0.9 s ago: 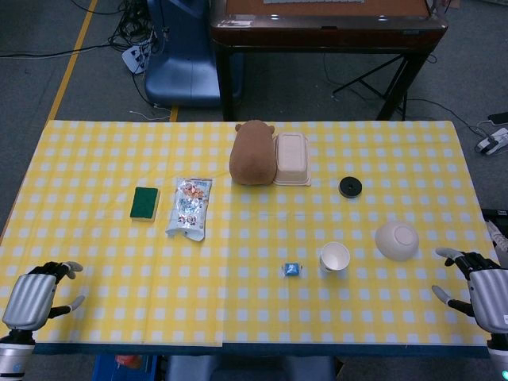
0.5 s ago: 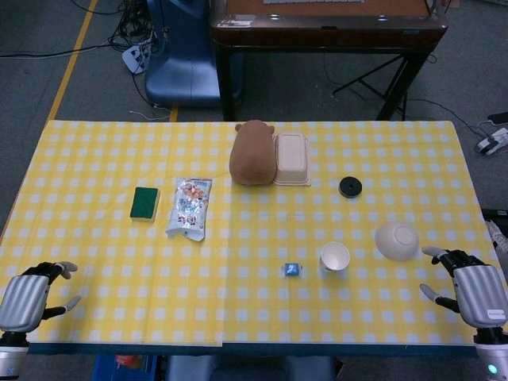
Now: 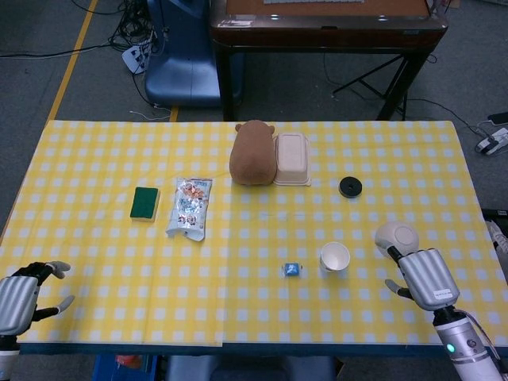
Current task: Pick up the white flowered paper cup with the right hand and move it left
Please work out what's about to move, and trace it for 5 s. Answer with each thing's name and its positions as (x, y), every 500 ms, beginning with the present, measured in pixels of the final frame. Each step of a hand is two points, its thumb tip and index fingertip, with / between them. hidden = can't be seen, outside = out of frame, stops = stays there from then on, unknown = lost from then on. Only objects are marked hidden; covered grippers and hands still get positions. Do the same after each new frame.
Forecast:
white flowered paper cup: (334, 257) (334, 257) (334, 257) (334, 257) (333, 257) (331, 255) (328, 254) (330, 249) (330, 239) (327, 234) (326, 233)
left robot hand: (74, 296)/(70, 268) (69, 296)/(64, 266) (66, 295)/(61, 266) (65, 294)/(59, 266) (64, 294)/(58, 266) (64, 294)/(59, 266) (65, 294)/(59, 266) (65, 294)/(59, 266) (65, 294)/(59, 266) (63, 294)/(58, 265) (60, 293)/(54, 264)
right robot hand: (386, 280)/(379, 242) (360, 276)/(345, 239) (343, 276)/(324, 240) (335, 274)/(318, 240) (334, 272)/(319, 240) (331, 267)/(326, 242) (332, 264)/(331, 239) (337, 266)/(333, 225) (344, 264)/(332, 221) (339, 253)/(322, 215) (328, 250)/(312, 218)

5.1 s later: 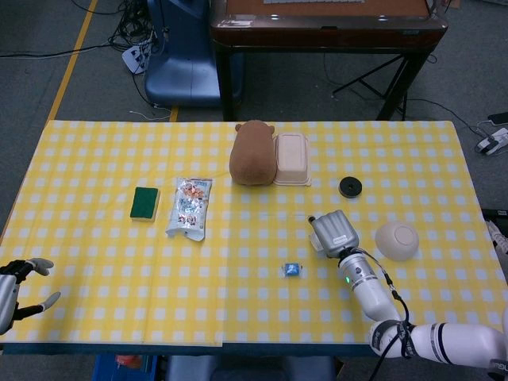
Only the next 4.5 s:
white flowered paper cup: (326, 233) (326, 233) (326, 233) (313, 244) (295, 259) (288, 265) (286, 268) (287, 268) (291, 268) (291, 268)
right robot hand: (326, 250)/(310, 219) (323, 248)/(307, 221) (323, 248)/(308, 223) (312, 259)/(301, 231) (296, 273)/(291, 247) (292, 277)/(288, 252) (289, 278)/(285, 255) (289, 280)/(282, 248) (297, 286)/(287, 243) (314, 283)/(302, 252)

